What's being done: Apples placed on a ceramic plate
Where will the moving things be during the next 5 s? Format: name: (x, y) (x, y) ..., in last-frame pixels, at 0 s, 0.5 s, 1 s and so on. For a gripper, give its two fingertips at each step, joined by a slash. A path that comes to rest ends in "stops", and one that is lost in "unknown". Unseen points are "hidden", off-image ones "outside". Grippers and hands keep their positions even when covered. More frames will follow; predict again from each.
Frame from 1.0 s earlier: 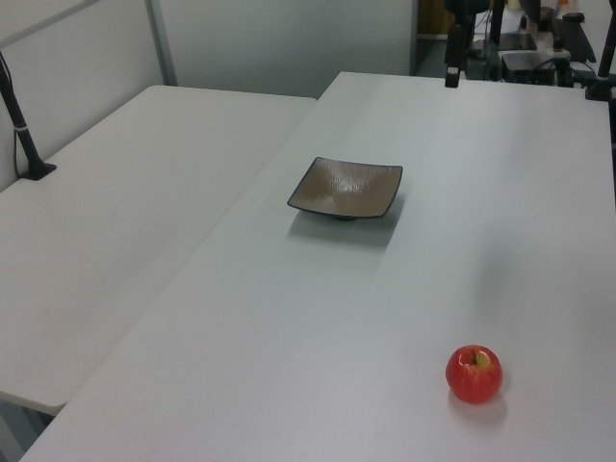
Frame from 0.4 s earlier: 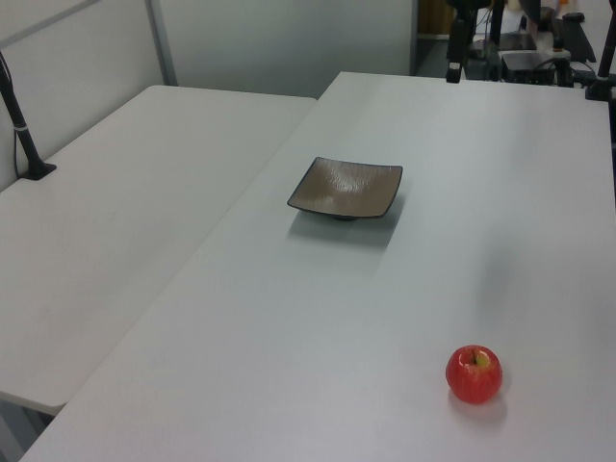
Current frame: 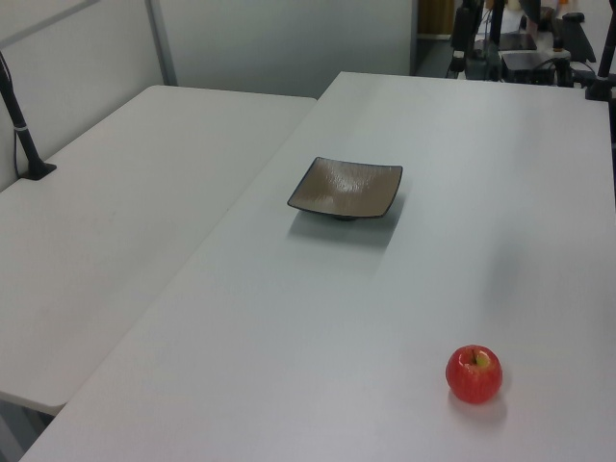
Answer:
red apple: (474, 374) (474, 374) (474, 374) (474, 374) (474, 374) (474, 374) (474, 374) (473, 374) (470, 372) (459, 355) (441, 227)
robot gripper: (457, 68)/(457, 48) (478, 61)/(476, 39) (518, 82)/(509, 62) (546, 181)/(527, 153) (534, 278)/(512, 243) (520, 336)/(497, 296) (505, 371)/(481, 327) (498, 392)/(477, 351) (493, 392)/(474, 355) (483, 375)/(463, 339) (460, 246)/(449, 215)

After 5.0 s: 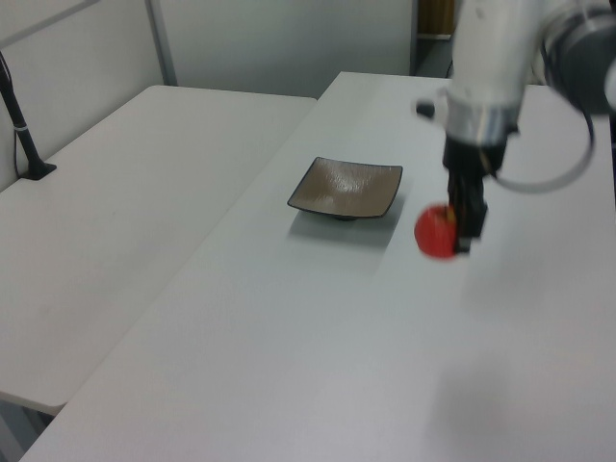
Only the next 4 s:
red apple: (442, 231) (409, 142) (371, 125) (349, 156) (338, 182) (337, 188) stops
robot gripper: (462, 250)/(450, 219) (420, 160)/(416, 135) (379, 140)/(378, 120) (357, 171)/(358, 152) (347, 197)/(348, 178) (353, 183)/(354, 163) (368, 131)/(368, 112) (432, 59)/(429, 39) (484, 40)/(479, 19)

